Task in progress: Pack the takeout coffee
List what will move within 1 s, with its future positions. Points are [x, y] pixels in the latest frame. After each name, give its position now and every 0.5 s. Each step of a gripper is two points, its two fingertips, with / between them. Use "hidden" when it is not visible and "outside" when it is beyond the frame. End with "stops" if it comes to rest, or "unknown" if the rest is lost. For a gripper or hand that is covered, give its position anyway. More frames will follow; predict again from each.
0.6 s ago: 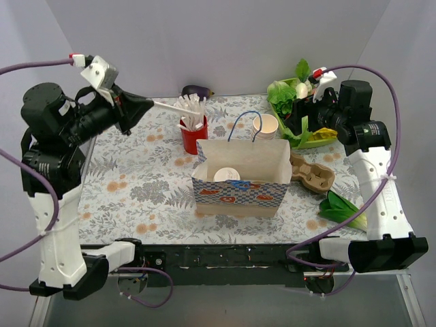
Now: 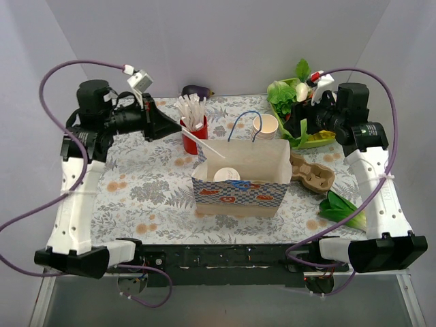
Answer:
white wrapped straw: [202, 142] [231, 162] [242, 175]
robot's left gripper: [182, 126]/[182, 127] [241, 125]/[247, 138] [157, 88]/[182, 93]
robot's right gripper: [285, 125]/[305, 115] [289, 123]/[311, 113] [295, 120]/[321, 114]

